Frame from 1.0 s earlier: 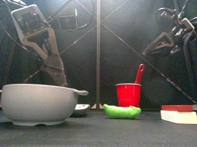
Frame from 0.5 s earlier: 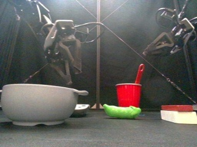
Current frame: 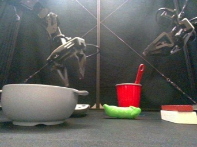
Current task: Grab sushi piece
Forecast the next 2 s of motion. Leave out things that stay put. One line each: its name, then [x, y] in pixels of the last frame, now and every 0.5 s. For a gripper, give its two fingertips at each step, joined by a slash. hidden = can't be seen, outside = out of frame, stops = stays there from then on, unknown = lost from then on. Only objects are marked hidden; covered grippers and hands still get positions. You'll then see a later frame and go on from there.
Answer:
left gripper: [81, 79]/[67, 87] [77, 88]/[59, 93] [78, 92]/[60, 96] [79, 95]/[60, 99] [79, 98]/[63, 100]

